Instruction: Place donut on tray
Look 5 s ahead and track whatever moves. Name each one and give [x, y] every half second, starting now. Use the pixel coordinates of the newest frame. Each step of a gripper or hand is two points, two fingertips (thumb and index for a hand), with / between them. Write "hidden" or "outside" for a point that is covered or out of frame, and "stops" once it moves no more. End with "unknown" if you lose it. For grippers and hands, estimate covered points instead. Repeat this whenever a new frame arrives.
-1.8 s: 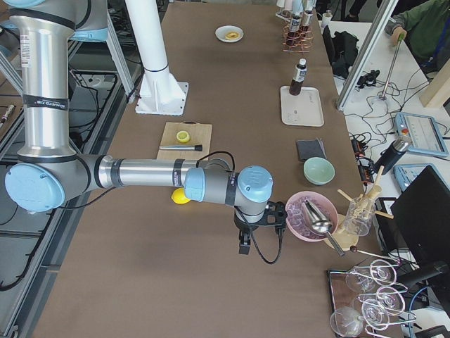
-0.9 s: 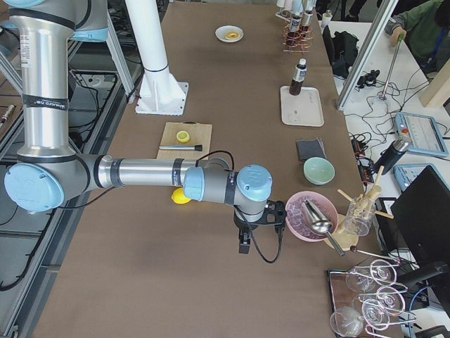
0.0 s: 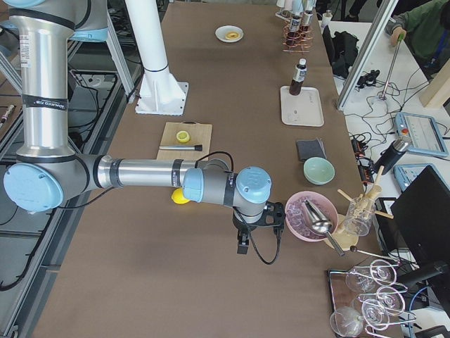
white plate: [229, 34] [229, 34] [229, 34] [229, 34] [230, 34] [233, 34] [236, 34] [240, 42] [245, 52] [246, 64] [240, 80]
yellow glazed donut: [232, 35] [232, 35] [232, 35] [232, 35] [233, 35] [236, 36] [239, 36] [244, 44] [249, 54] [250, 66] [245, 84]
robot's left gripper: outside [239, 8]/[237, 11] [236, 21]/[233, 25] [233, 28]/[231, 30] [232, 30]/[230, 31] [230, 31]/[230, 31] [235, 30]/[235, 30] [243, 32]/[243, 32] [247, 47]/[247, 48] [241, 65]/[241, 65] [232, 78]/[232, 78]
robot's right gripper: [243, 222]/[241, 247] [243, 220]/[241, 245] [243, 219]/[241, 245] [243, 217]/[241, 243] [244, 216]/[242, 242] [244, 216]/[242, 242] [245, 213]/[243, 239] [249, 199]/[250, 224] [250, 190]/[253, 215] [251, 177]/[250, 201] [256, 149]/[250, 168]

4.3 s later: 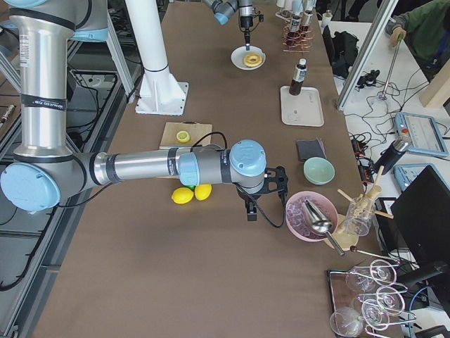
white plate: [248, 58] [242, 74] [237, 89] [239, 91] [240, 92] [241, 94] [241, 94] [241, 94] [241, 93] [241, 93] [244, 96]
yellow glazed donut: [252, 60] [247, 77] [242, 93] [243, 95] [244, 96] [245, 97] [245, 97] [245, 97] [245, 96] [245, 96] [247, 99]
robot's left gripper: [245, 56]/[245, 56] [234, 76]/[234, 76] [233, 81]/[233, 81] [234, 84]/[234, 84] [235, 84]/[235, 84] [235, 84]/[235, 84] [235, 84]/[235, 84] stops
robot's right gripper: [250, 186]/[251, 210] [254, 159]/[251, 180] [253, 134]/[245, 152] [240, 112]/[231, 127] [234, 102]/[225, 115] [229, 102]/[220, 113] [227, 104]/[221, 110] [226, 103]/[223, 107] [226, 103]/[223, 107] stops

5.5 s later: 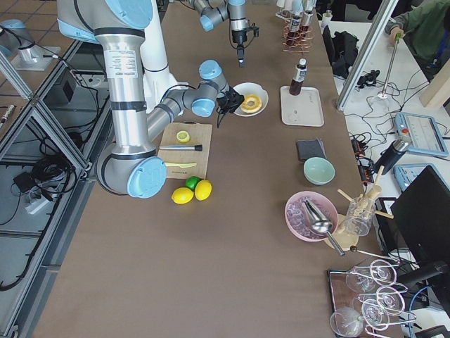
white plate: [248, 99] [273, 103] [284, 104] [294, 106] [304, 107] stops
yellow glazed donut: [251, 104] [275, 106] [286, 108] [295, 109] [305, 110] stops
robot's left gripper: [241, 62]/[241, 66] [251, 41]/[248, 45] [254, 28]/[250, 32] [254, 25]/[250, 29] [254, 24]/[250, 28] [254, 25]/[250, 29] [259, 16]/[255, 19] [261, 8]/[257, 11] [263, 0]/[259, 6] outside/[256, 5] [255, 1]/[251, 7]
robot's right gripper: [234, 112]/[233, 113] [256, 113]/[256, 113] [277, 111]/[277, 111] [288, 110]/[287, 110] [290, 111]/[288, 112] [293, 108]/[283, 117] [289, 122]/[280, 136] [280, 180]/[276, 199] [263, 233]/[265, 257] [253, 239]/[256, 266] [252, 233]/[252, 260]

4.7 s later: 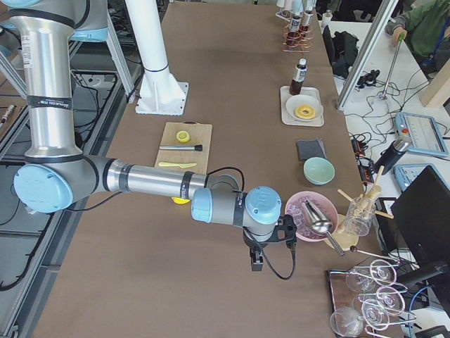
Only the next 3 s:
green-handled reacher stick: [392, 66] [392, 66] [394, 65] [396, 64] [397, 63] [384, 56] [370, 49]
human hand on the left: [405, 35]/[397, 42] [405, 35]/[397, 42] [406, 35]/[399, 42] [407, 35]/[400, 42] [408, 35]/[401, 42] [403, 32]/[396, 38] [398, 29]/[391, 34]
robot's right gripper: [252, 236]/[254, 263] [251, 232]/[251, 259] [247, 234]/[247, 261] [246, 235]/[246, 262] [246, 235]/[246, 262] [246, 235]/[245, 262] [243, 232]/[243, 259]

